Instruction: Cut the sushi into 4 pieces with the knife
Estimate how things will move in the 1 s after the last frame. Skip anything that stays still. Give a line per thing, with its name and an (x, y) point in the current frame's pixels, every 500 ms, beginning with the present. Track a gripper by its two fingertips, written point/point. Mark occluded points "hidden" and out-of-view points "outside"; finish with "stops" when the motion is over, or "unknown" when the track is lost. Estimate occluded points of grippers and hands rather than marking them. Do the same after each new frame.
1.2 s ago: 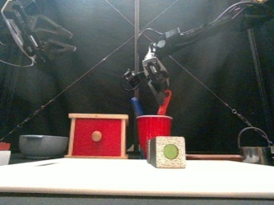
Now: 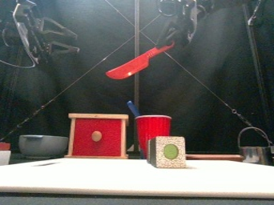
red plastic knife: (137, 63) (137, 70) (138, 70)
left gripper: (77, 37)/(79, 50) (94, 53)/(95, 70) (108, 69)/(108, 83)
right gripper: (156, 47)/(159, 48) (162, 58)/(164, 60) (164, 59)/(167, 60)

